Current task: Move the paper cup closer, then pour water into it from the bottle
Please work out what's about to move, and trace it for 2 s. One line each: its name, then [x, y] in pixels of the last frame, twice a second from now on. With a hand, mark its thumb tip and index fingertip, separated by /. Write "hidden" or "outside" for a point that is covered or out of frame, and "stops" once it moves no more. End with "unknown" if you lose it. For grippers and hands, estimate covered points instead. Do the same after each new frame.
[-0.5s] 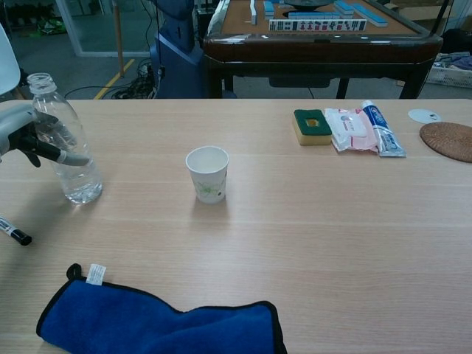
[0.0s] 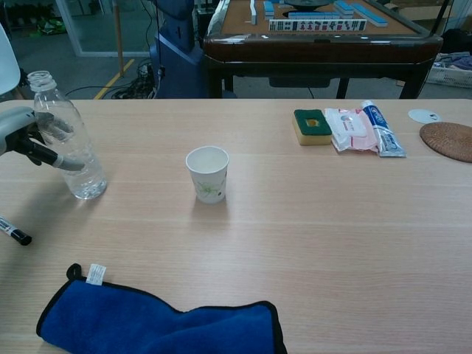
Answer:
five-fingered robot hand: [83, 166]/[71, 131] [72, 162]/[58, 118] [47, 156]/[38, 104] outside outside

